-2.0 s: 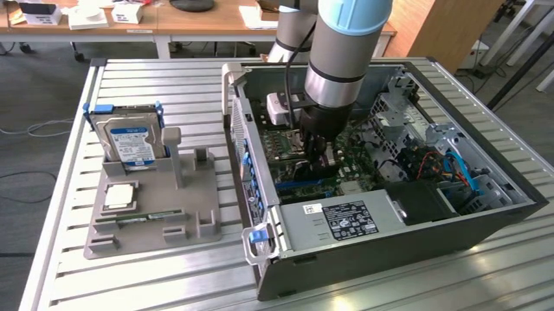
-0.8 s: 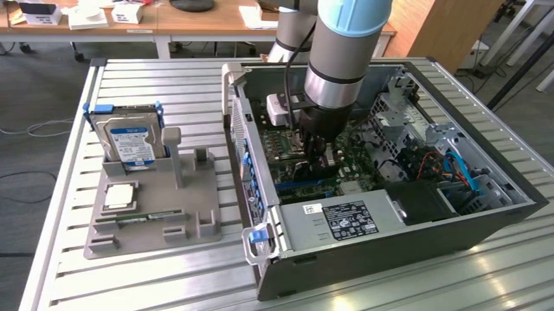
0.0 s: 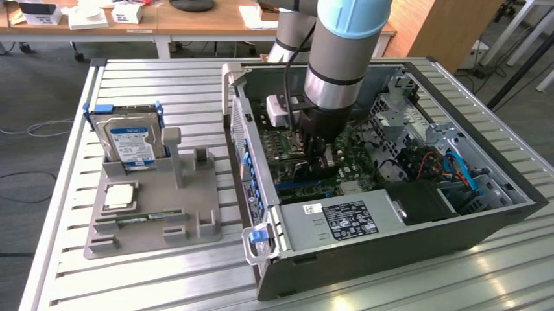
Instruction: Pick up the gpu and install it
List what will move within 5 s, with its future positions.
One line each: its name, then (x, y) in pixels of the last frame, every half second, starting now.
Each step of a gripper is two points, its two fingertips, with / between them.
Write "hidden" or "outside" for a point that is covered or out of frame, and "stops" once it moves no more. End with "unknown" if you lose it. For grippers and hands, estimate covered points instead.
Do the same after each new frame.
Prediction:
gripper: (307, 167)/(310, 174) (307, 167)/(310, 175) (307, 168)/(309, 175) (307, 168)/(309, 175) (307, 168)/(309, 175) (307, 168)/(309, 175) (306, 165)/(311, 178) (306, 165)/(311, 178) (307, 162)/(312, 175) (309, 155)/(314, 168) (311, 147)/(317, 160)

